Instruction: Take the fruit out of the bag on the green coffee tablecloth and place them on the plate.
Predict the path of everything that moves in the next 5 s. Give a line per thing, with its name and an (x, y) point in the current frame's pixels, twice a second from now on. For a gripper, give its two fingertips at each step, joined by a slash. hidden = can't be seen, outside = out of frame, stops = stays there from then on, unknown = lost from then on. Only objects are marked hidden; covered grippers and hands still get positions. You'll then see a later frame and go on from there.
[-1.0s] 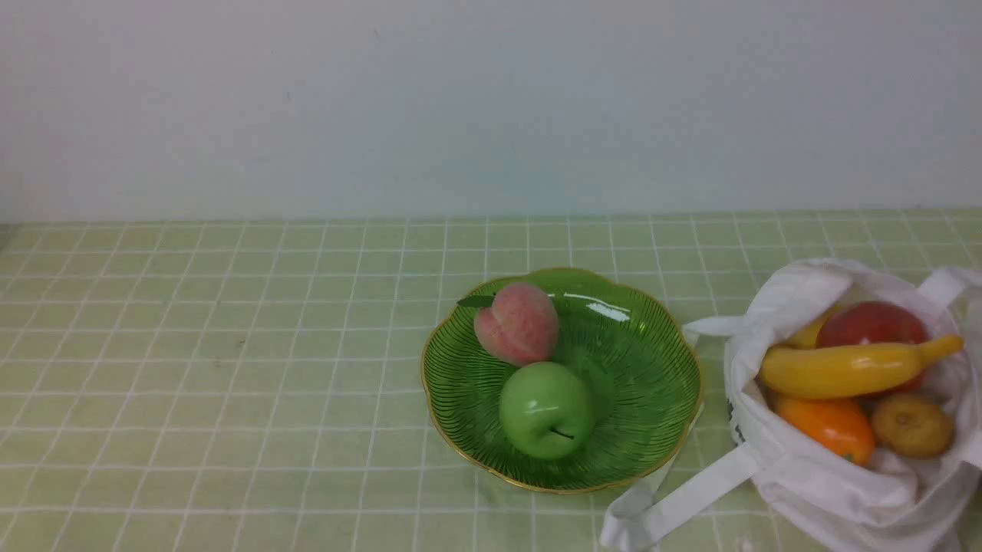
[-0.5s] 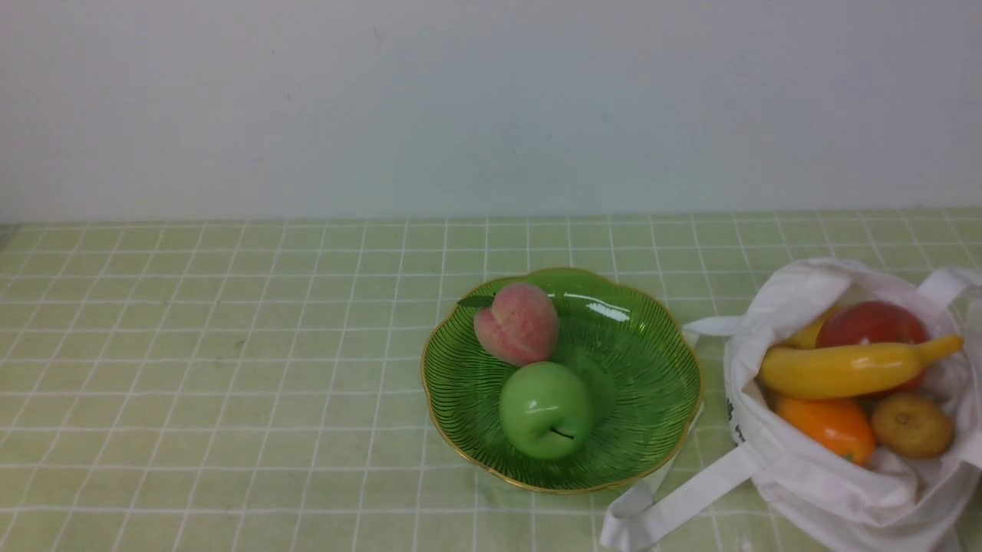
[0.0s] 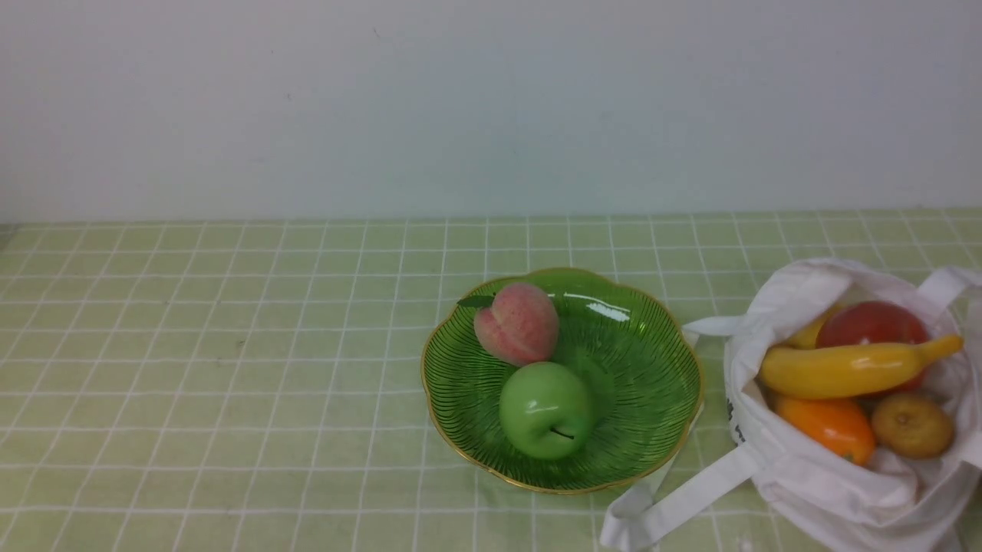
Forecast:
yellow banana: (853, 368) (853, 368) (853, 368) (853, 368) (855, 370) (856, 373) (861, 378) (862, 379) (866, 376) (866, 357) (790, 311)
robot's right gripper: outside outside outside outside (942, 452)/(943, 451) (839, 361)/(893, 373) (843, 359)/(946, 391) (858, 371)/(927, 325) (852, 413)/(903, 364) (895, 384)/(927, 355) (803, 342)/(839, 325)

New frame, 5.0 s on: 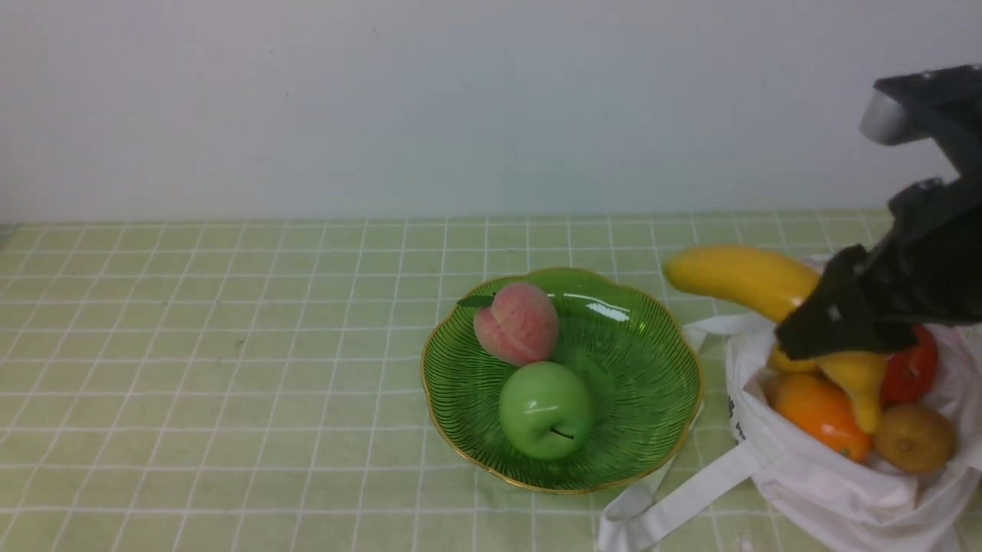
yellow banana: (790, 311) (664, 316) (571, 419) stops
green apple: (546, 409) (546, 409) (520, 408) (500, 398) stops
robot's right gripper: (803, 342)/(839, 325) (649, 326)/(684, 328) (613, 359)/(668, 362) (864, 273)/(869, 272) outside outside outside outside outside outside outside

